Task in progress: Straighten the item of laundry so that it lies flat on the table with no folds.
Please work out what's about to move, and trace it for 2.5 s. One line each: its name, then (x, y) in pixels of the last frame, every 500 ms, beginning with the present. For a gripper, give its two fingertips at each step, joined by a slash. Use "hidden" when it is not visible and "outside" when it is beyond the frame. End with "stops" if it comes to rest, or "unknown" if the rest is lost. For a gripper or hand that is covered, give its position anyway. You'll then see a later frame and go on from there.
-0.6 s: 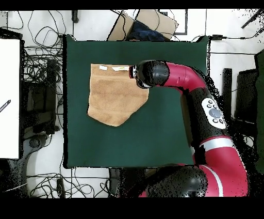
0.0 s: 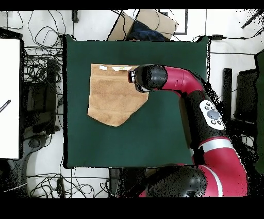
gripper: (133, 75)/(141, 74) (130, 83)/(137, 82) (129, 93)/(137, 92) (132, 99)/(140, 98) (135, 98)/(142, 97) (138, 100)/(146, 98)

